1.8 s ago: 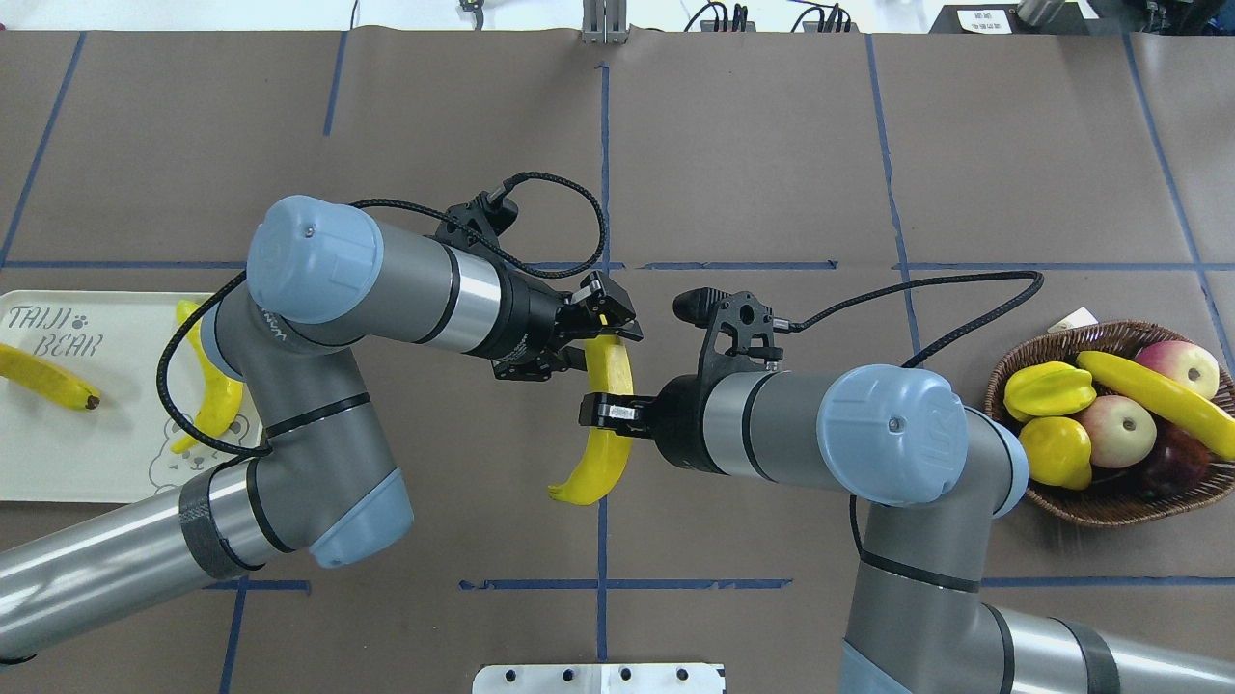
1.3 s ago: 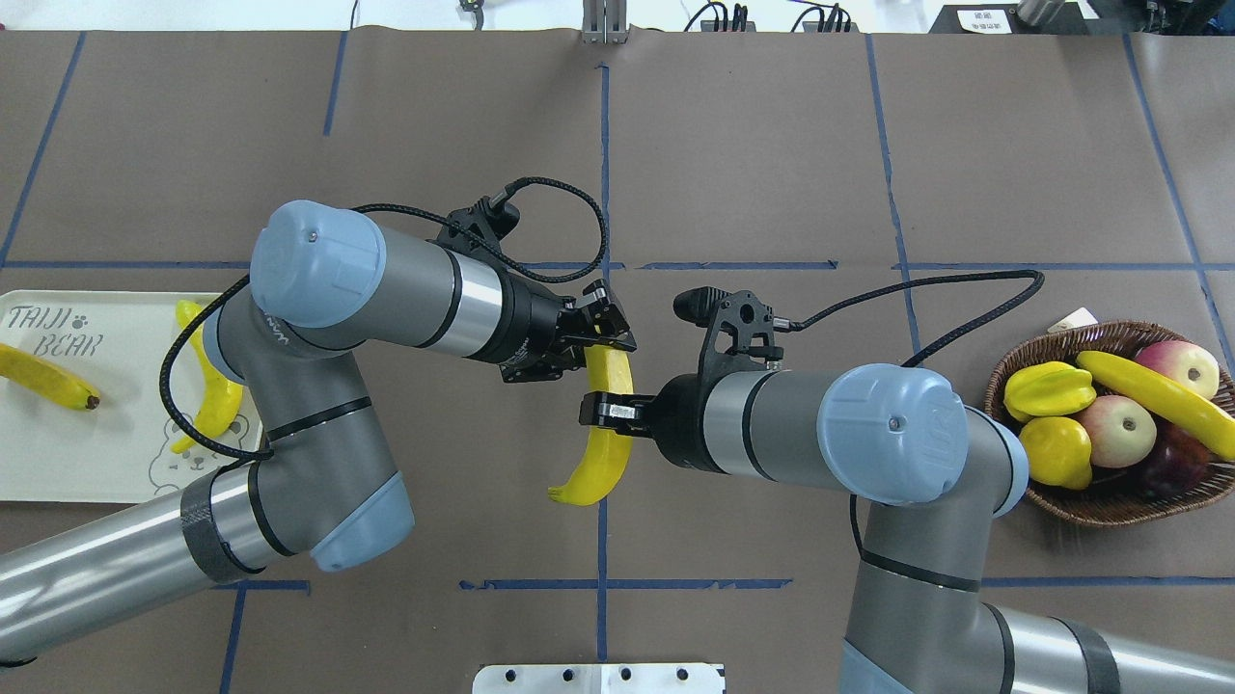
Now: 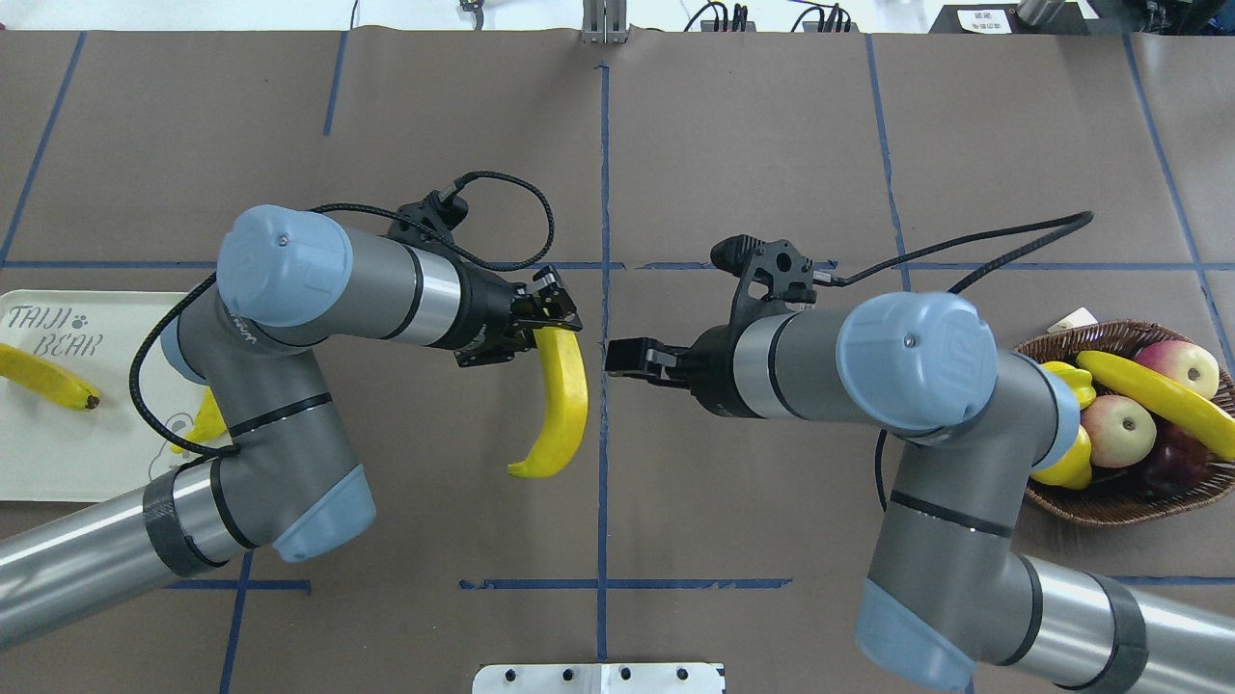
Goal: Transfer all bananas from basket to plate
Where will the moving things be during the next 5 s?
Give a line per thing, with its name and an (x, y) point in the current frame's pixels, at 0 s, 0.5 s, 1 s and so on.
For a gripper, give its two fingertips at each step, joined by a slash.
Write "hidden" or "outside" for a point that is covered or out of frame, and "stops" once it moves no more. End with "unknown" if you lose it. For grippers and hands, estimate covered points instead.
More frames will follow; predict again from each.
yellow banana: (560, 401) (397, 352) (244, 356) (186, 337) (187, 347) (154, 367) (157, 368) (168, 368) stops
robot's left gripper: (500, 321)/(523, 304) (383, 295)/(406, 278) (214, 296)/(244, 286) (171, 278)/(195, 262) (152, 307)/(173, 288) (132, 323)/(154, 304) (131, 329)/(154, 308) (120, 337)/(172, 288) (181, 323)/(239, 271) (244, 365)/(313, 329) (327, 383)/(403, 365)
robot's right gripper: (654, 345)/(730, 366) (720, 312)/(798, 336) (782, 296)/(863, 312) (789, 295)/(870, 310) (788, 294)/(869, 309) (789, 295)/(870, 309) (788, 296)/(869, 310) (788, 295)/(869, 309) (821, 286)/(905, 301) (941, 287)/(1031, 282) (1099, 311)/(1184, 291)

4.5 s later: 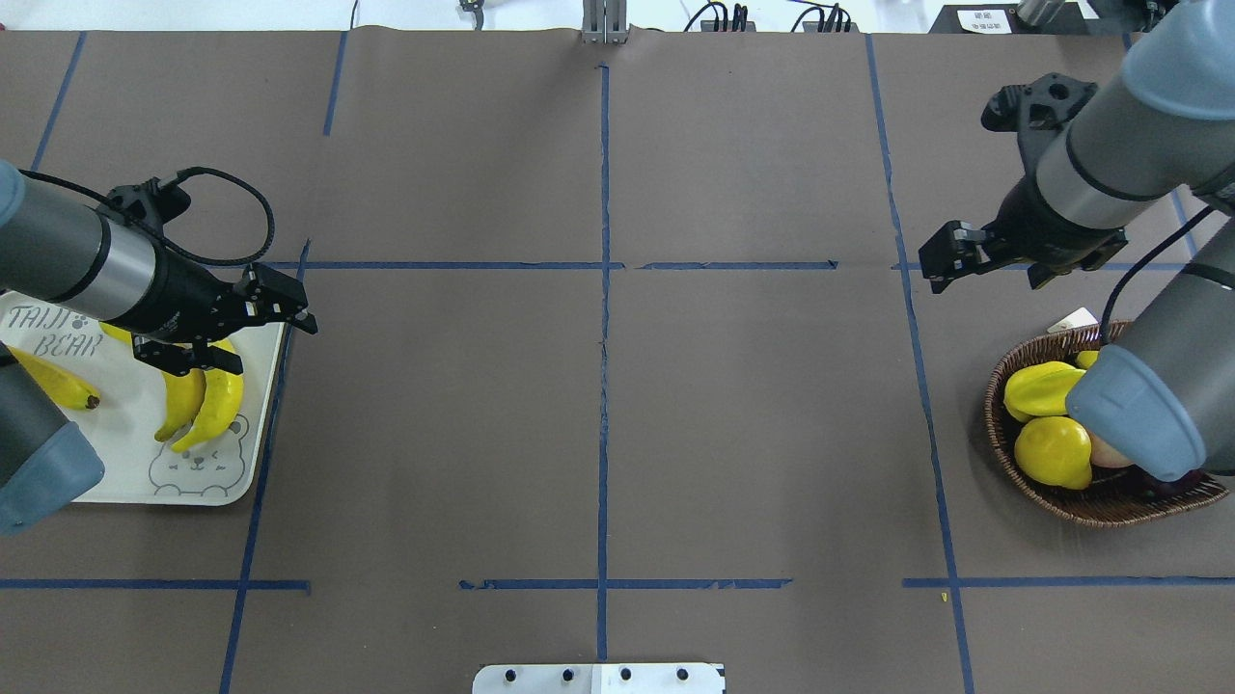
large yellow banana: (1167, 399) (1167, 399) (1167, 399) (1167, 399) (1167, 399) (1167, 399) (1166, 398) (1167, 387) (1185, 351) (1165, 308) (1070, 278)
robot's left gripper: (245, 365)/(313, 329) (328, 383)/(405, 366) (383, 403)/(462, 393) (387, 405)/(466, 395) (387, 404)/(467, 395) (387, 404)/(467, 395) (387, 404)/(466, 395) (386, 404)/(466, 395) (388, 403)/(467, 394) (401, 403)/(480, 394) (428, 396)/(504, 387)
robot's right gripper: (943, 287)/(1033, 282) (1101, 312)/(1185, 291) (1176, 377)/outside (1230, 427)/outside (1210, 447)/outside (1189, 463)/outside (1185, 460)/(1218, 423) (1184, 445)/(1205, 421) (1210, 416)/(1233, 394) (1171, 367)/(1198, 351) (1052, 318)/(1080, 314)

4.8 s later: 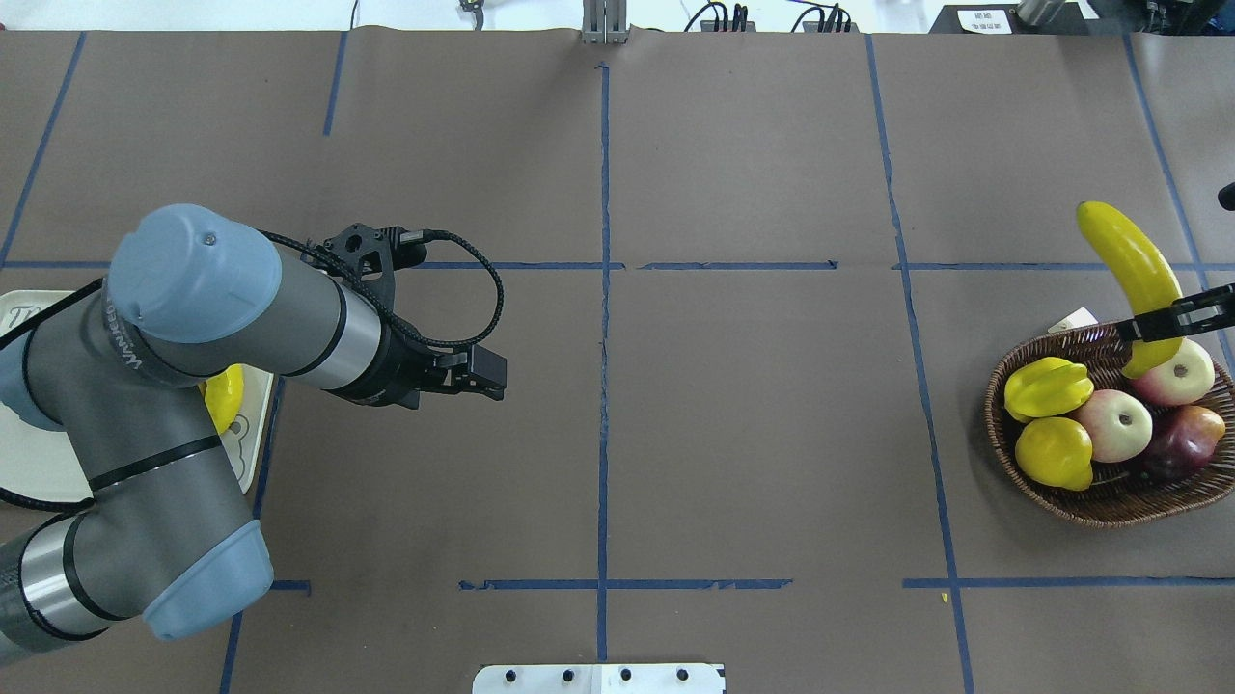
large yellow banana: (1139, 281) (982, 278) (840, 314) (714, 366) (664, 406) (650, 418) (648, 421) (648, 422) (650, 418) (613, 393) (516, 358)
robot's left gripper: (419, 398)/(496, 390) (442, 393)/(519, 381) (504, 373)/(575, 345) (577, 341)/(642, 298) (601, 337)/(665, 294) (623, 375)/(688, 335) (637, 384)/(688, 354) (651, 376)/(678, 360) (649, 373)/(676, 357) (622, 351)/(648, 334) (516, 310)/(540, 292)
robot's right gripper: (1117, 332)/(1146, 324) (950, 319)/(977, 319) (787, 341)/(810, 347) (675, 408)/(697, 414) (615, 451)/(637, 456) (602, 455)/(625, 459) (603, 454)/(626, 458) (604, 454)/(627, 459) (599, 445)/(645, 455) (612, 418)/(667, 432) (691, 354)/(756, 377)

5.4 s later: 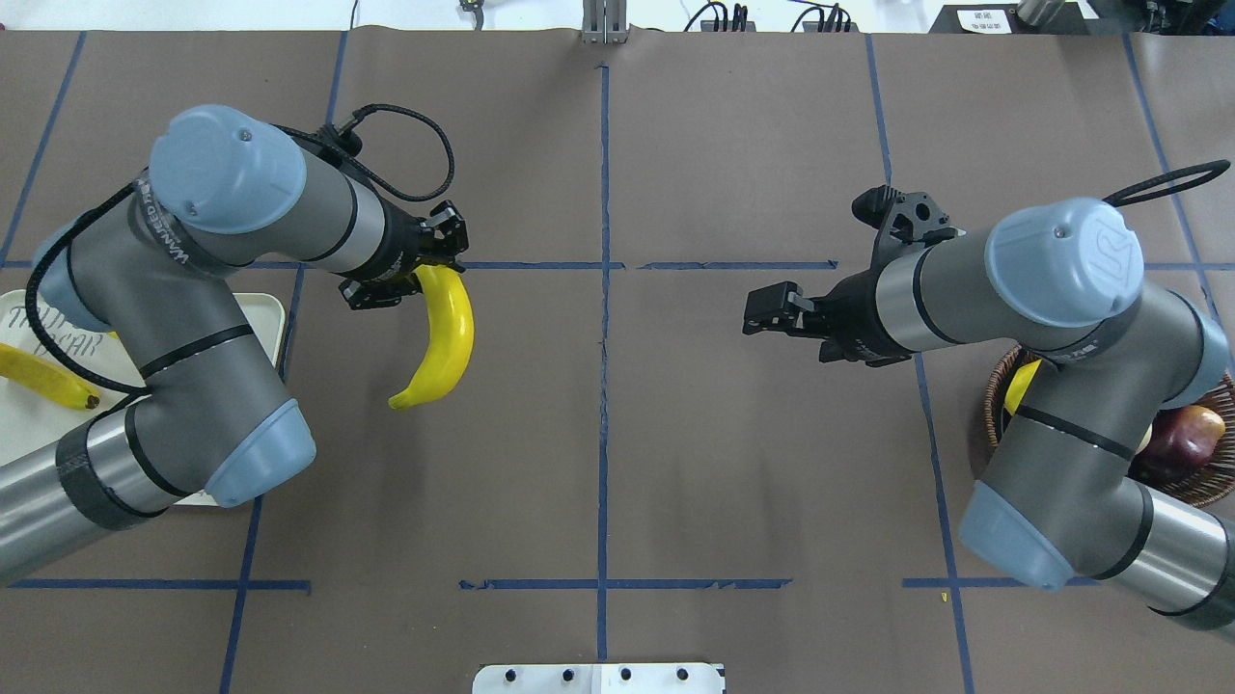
large yellow banana: (444, 335) (350, 345) (278, 351) (255, 352) (234, 353) (234, 356) (230, 361) stops
robot's left gripper: (433, 288)/(459, 269) (330, 311)/(359, 294) (262, 293)/(288, 273) (240, 293)/(263, 272) (219, 310)/(241, 290) (223, 313)/(244, 293) (219, 326)/(240, 306) (200, 331)/(238, 301) (144, 300)/(206, 259) (72, 286)/(145, 264) outside/(42, 255)
robot's right gripper: (747, 328)/(817, 352) (834, 321)/(916, 331) (900, 306)/(983, 313) (911, 302)/(994, 309) (912, 300)/(996, 307) (912, 299)/(996, 306) (912, 299)/(996, 306) (913, 299)/(997, 306) (918, 296)/(1002, 304) (967, 287)/(1054, 289) (1096, 282)/(1184, 270)

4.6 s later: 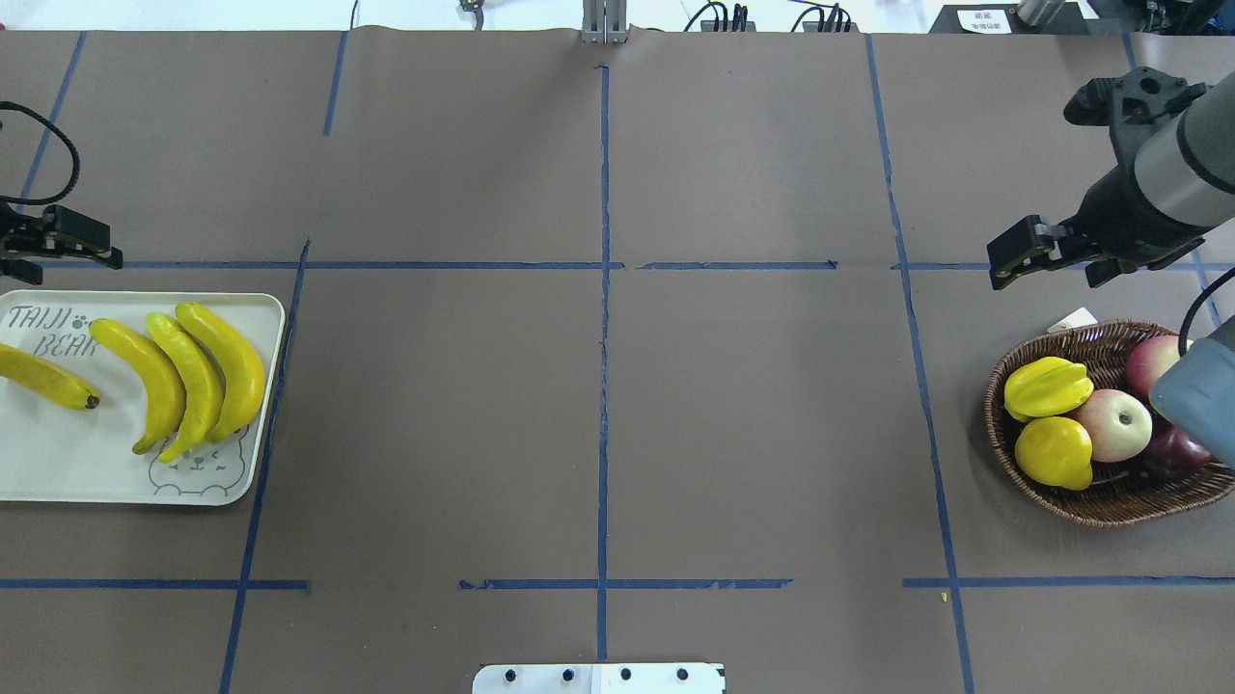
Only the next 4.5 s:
robot's left gripper: (42, 276)/(117, 262) outside/(6, 253) outside outside outside outside outside outside outside outside
robot's right gripper: (996, 284)/(1084, 281) (1152, 286)/outside outside outside outside outside outside outside stops

